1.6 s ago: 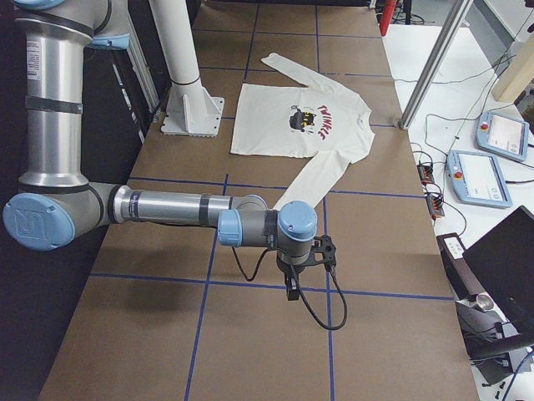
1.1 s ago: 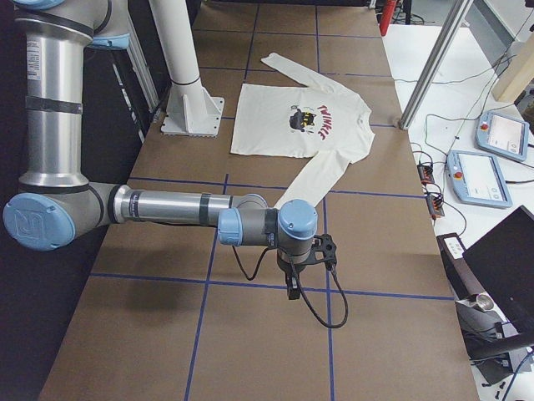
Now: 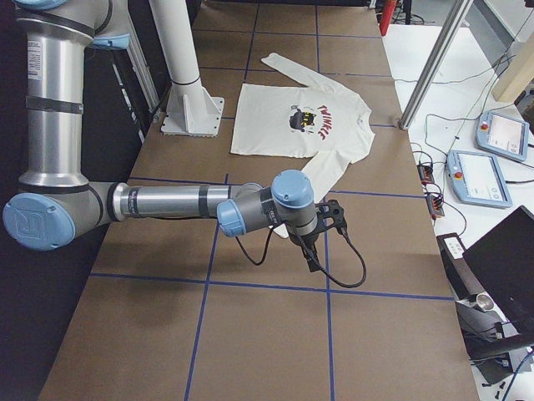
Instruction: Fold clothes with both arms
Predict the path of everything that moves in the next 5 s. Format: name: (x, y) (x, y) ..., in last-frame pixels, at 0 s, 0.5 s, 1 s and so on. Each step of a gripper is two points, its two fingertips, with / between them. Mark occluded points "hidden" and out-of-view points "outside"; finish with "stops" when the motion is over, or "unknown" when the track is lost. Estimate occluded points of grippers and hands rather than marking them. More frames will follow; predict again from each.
robot's right gripper: (305, 239)/(314, 266) (292, 223)/(296, 248) (284, 229)/(285, 246) (289, 227)/(290, 239) (288, 231)/(288, 242) (287, 234)/(287, 238) (287, 230)/(287, 230) (301, 191)/(301, 191) (328, 132)/(328, 132) (342, 82)/(342, 82) (332, 77)/(332, 77)

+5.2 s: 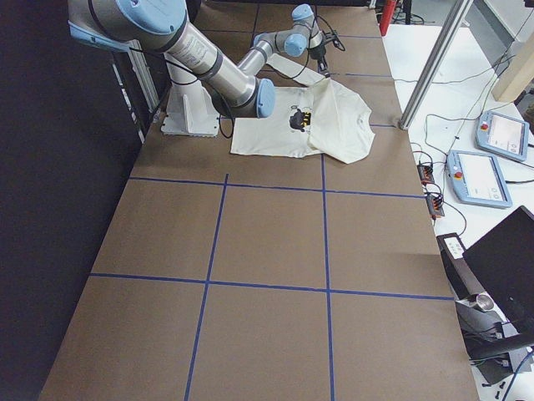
robot's left gripper: outside outside outside (319, 5)/(310, 10) (302, 31)/(294, 37) (284, 45)/(275, 51) (275, 51)/(266, 58) (271, 56)/(263, 62) (269, 57)/(262, 63) (268, 59)/(265, 63) (274, 56)/(274, 56)
robot's right gripper: (329, 77)/(329, 77) (328, 67)/(328, 73) (336, 63)/(335, 75) (345, 85)/(346, 97) (350, 125)/(356, 140) (330, 161)/(337, 180) (319, 172)/(327, 193) stops

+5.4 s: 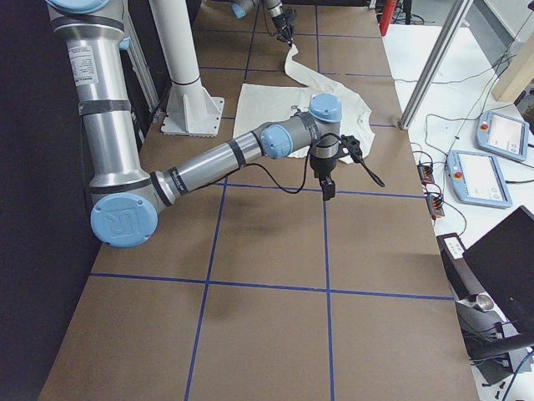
robot's left gripper: (290, 47)/(290, 48) (319, 46)/(319, 46) (343, 54)/(343, 54) (344, 81)/(344, 81) (329, 111)/(329, 111) (327, 118)/(325, 120) (328, 109)/(321, 120) (343, 69)/(334, 79) (354, 35)/(342, 45) (357, 21)/(344, 30) (357, 21)/(344, 30)
robot's right gripper: (318, 177)/(326, 198) (317, 195)/(327, 217) (317, 199)/(327, 222) (317, 199)/(327, 223) (316, 200)/(326, 223) (316, 200)/(325, 224) (319, 194)/(329, 217) (328, 158)/(338, 178) (326, 125)/(332, 141) (329, 114)/(333, 125) (326, 113)/(330, 122)

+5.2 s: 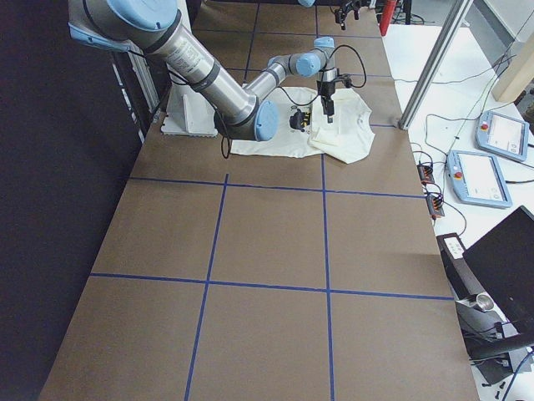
robot's left gripper: (356, 21)/(344, 31) (356, 21)/(344, 31) (356, 22)/(343, 31) (356, 21)/(344, 31) (356, 21)/(344, 31) (347, 25)/(338, 34) (316, 39)/(311, 46) (283, 61)/(282, 65) (253, 79)/(254, 83) (247, 82)/(248, 86) (247, 83)/(248, 87)
robot's right gripper: (326, 116)/(330, 124) (321, 126)/(327, 133) (322, 132)/(329, 137) (325, 140)/(333, 144) (330, 155)/(341, 159) (328, 136)/(337, 147) (301, 118)/(301, 134) (271, 117)/(267, 134) (252, 123)/(246, 141) stops

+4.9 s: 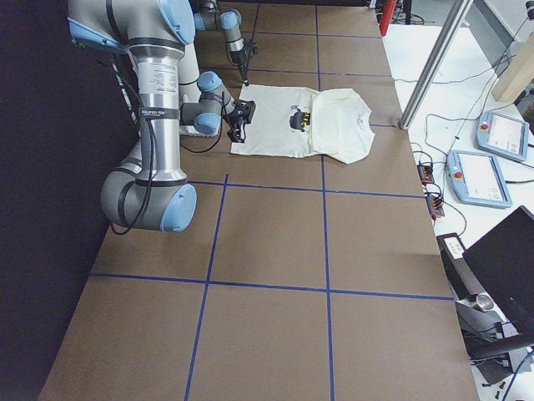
robot's right gripper: (250, 124)/(244, 142) (249, 124)/(244, 142) (249, 125)/(243, 143) (249, 126)/(243, 143) (247, 128)/(241, 145) (241, 142)/(235, 151) (238, 148)/(233, 157) (236, 148)/(232, 155) stops

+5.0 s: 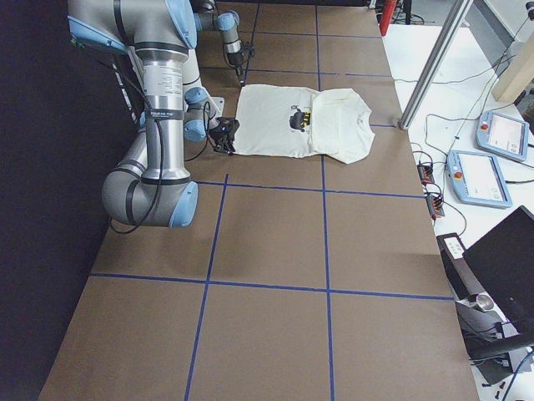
cream long-sleeved shirt: (303, 122) (294, 117) (284, 112) (285, 112) (293, 116) (301, 119) stops
robot's left gripper: (244, 87)/(244, 87) (242, 83)/(242, 83) (232, 48)/(232, 48) (244, 39)/(244, 39) (282, 42)/(282, 42) (308, 59)/(308, 60) (317, 75)/(317, 75) (318, 76)/(318, 78) (306, 67)/(304, 76) (283, 79)/(281, 85) (275, 86)/(275, 90)
robot's right gripper: (234, 151)/(232, 155) (235, 145)/(235, 145) (225, 115)/(225, 115) (234, 103)/(234, 103) (276, 106)/(276, 106) (311, 125)/(311, 125) (323, 148)/(323, 148) (322, 150)/(321, 153) (324, 138)/(321, 152) stops

